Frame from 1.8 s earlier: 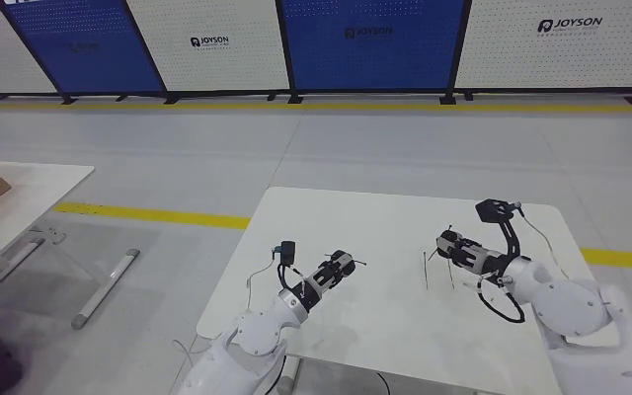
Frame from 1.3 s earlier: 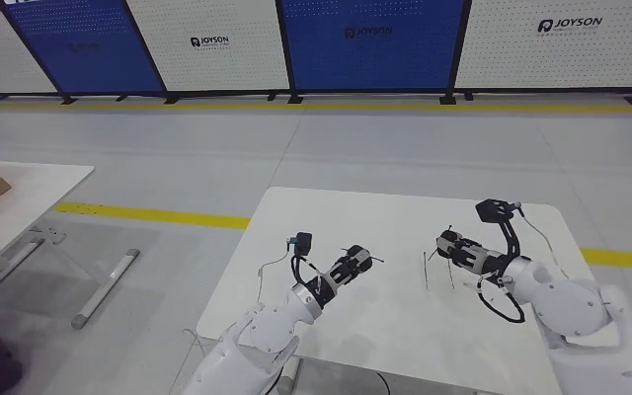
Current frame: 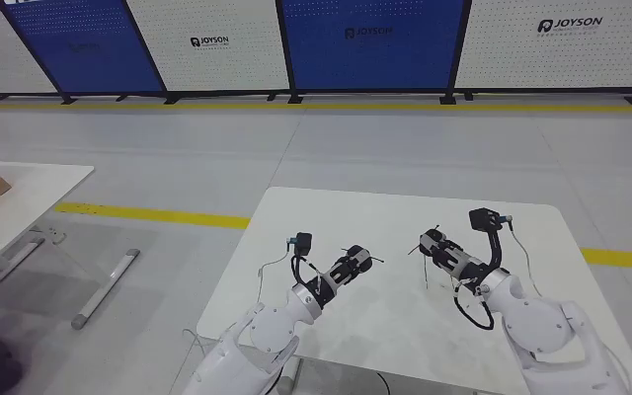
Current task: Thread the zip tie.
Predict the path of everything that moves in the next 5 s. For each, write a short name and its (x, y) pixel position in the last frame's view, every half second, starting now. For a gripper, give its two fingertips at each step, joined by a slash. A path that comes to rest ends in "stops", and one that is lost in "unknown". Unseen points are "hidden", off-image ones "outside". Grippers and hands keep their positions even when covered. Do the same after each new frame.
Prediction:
black zip tie: (424, 240) (426, 237) (429, 233) (427, 236) (427, 236) (416, 246) (416, 247) (417, 246) (413, 248) (409, 249) (407, 251)
robot's right gripper: (419, 237)/(419, 237) (419, 237)/(419, 237) (424, 229)/(424, 229) (423, 231)/(423, 231) (423, 231)/(423, 232) (410, 243)/(410, 243) (414, 240)/(414, 240) (413, 241)/(414, 241) (411, 242)/(411, 242) (407, 243)/(407, 243) (404, 246)/(404, 246)

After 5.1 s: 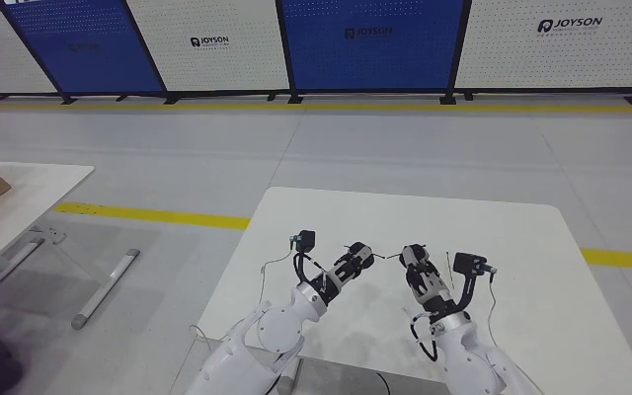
robot's right gripper: (403, 246)/(403, 246) (404, 246)/(404, 246) (403, 245)/(403, 245) (402, 246)/(402, 246) (398, 246)/(399, 246) (403, 247)/(404, 247) (402, 246)/(402, 246) (404, 245)/(404, 245) (401, 246)/(401, 246) (391, 249)/(391, 249) (400, 246)/(400, 246)

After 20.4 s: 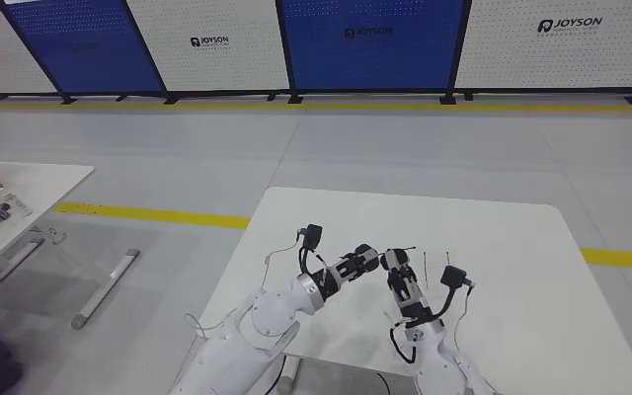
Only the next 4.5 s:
robot's right gripper: (386, 249)/(386, 249) (385, 250)/(385, 250) (384, 249)/(384, 249) (385, 249)/(402, 252) (396, 246)/(397, 246) (390, 247)/(390, 247) (392, 245)/(392, 245) (393, 245)/(393, 245) (398, 244)/(398, 244) (398, 245)/(398, 245)

